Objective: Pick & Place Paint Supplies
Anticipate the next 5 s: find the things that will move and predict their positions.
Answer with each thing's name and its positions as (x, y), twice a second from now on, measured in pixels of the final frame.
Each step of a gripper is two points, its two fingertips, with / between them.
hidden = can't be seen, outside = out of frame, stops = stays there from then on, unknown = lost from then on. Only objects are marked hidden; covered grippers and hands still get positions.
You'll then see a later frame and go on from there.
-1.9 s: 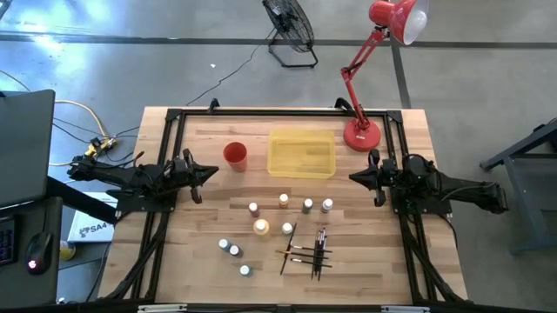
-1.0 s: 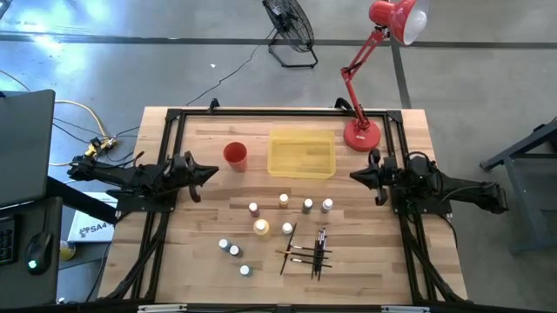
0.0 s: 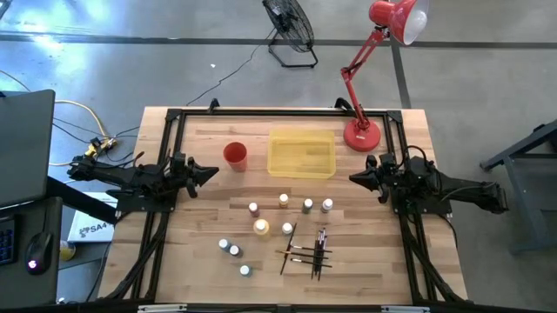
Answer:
robot's left gripper: (219, 171)/(219, 171) (219, 171)/(219, 171) (219, 171)/(219, 171) (207, 156)/(207, 156) (211, 158)/(211, 158) (217, 162)/(217, 162) stops
robot's right gripper: (349, 178)/(349, 178) (349, 179)/(349, 179) (349, 175)/(349, 175) (353, 161)/(353, 161) (344, 156)/(344, 156) (336, 154)/(336, 154) (332, 192)/(332, 192) (335, 189)/(335, 188) (332, 199)/(333, 190) (331, 205)/(330, 195) (327, 208)/(326, 198)

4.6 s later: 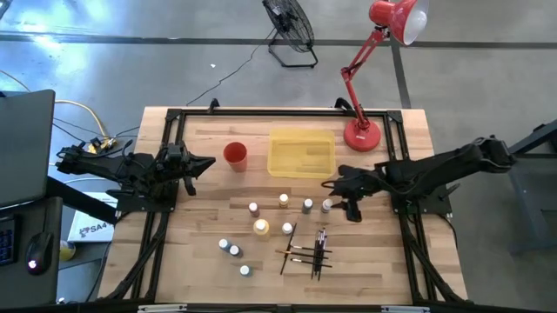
grey paint bottle with white cap: (326, 206) (326, 206) (327, 206) (327, 203) (324, 194) (321, 178) (318, 150) (317, 133) (318, 132) (318, 133) (316, 137)
robot's right gripper: (330, 207)/(329, 197) (326, 209)/(325, 199) (326, 209)/(325, 199) (326, 207)/(325, 201) (324, 201)/(324, 195) (319, 173)/(320, 166) (315, 137)/(319, 132) (312, 135)/(316, 131) (317, 129)/(321, 126) (316, 130)/(320, 127) (312, 134)/(316, 131)

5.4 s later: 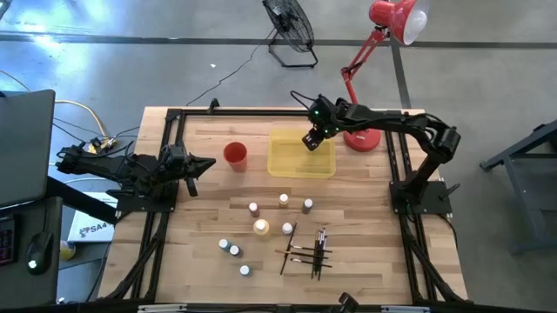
robot's right gripper: (311, 136)/(314, 133) (312, 135)/(315, 132) (312, 134)/(317, 132) (310, 138)/(314, 135) (315, 144)/(321, 139) (316, 147)/(323, 140) (317, 148)/(324, 141) (317, 148)/(324, 141) (321, 150)/(330, 140) (322, 156)/(330, 149) (322, 159)/(322, 154)

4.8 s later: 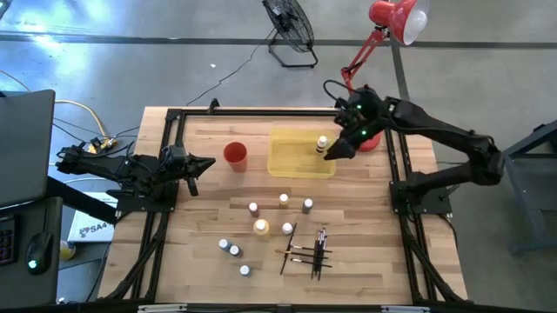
robot's right gripper: (324, 159)/(327, 153) (312, 160)/(311, 156) (313, 178)/(316, 170) (313, 188)/(316, 179) (313, 189)/(316, 180) (313, 189)/(316, 180) (312, 187)/(314, 176) (312, 204)/(312, 192) (308, 210)/(308, 198) stops

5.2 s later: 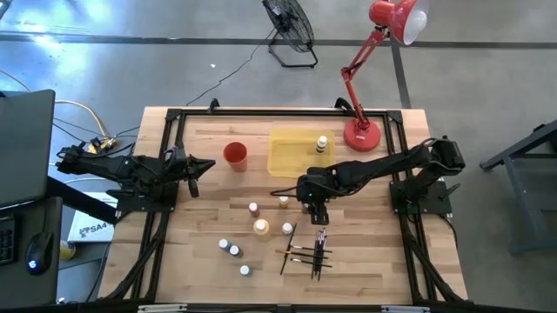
dark green paint bottle with white cap: (307, 206) (307, 206) (307, 206) (307, 206) (307, 206) (307, 206) (307, 202) (313, 184) (323, 158) stops
robot's right gripper: (307, 210)/(307, 198) (307, 210)/(307, 198) (307, 210)/(307, 197) (307, 211)/(306, 199) (307, 209)/(307, 201) (307, 208)/(308, 202) (308, 205)/(308, 199) (316, 176)/(319, 170) (326, 159)/(329, 154) stops

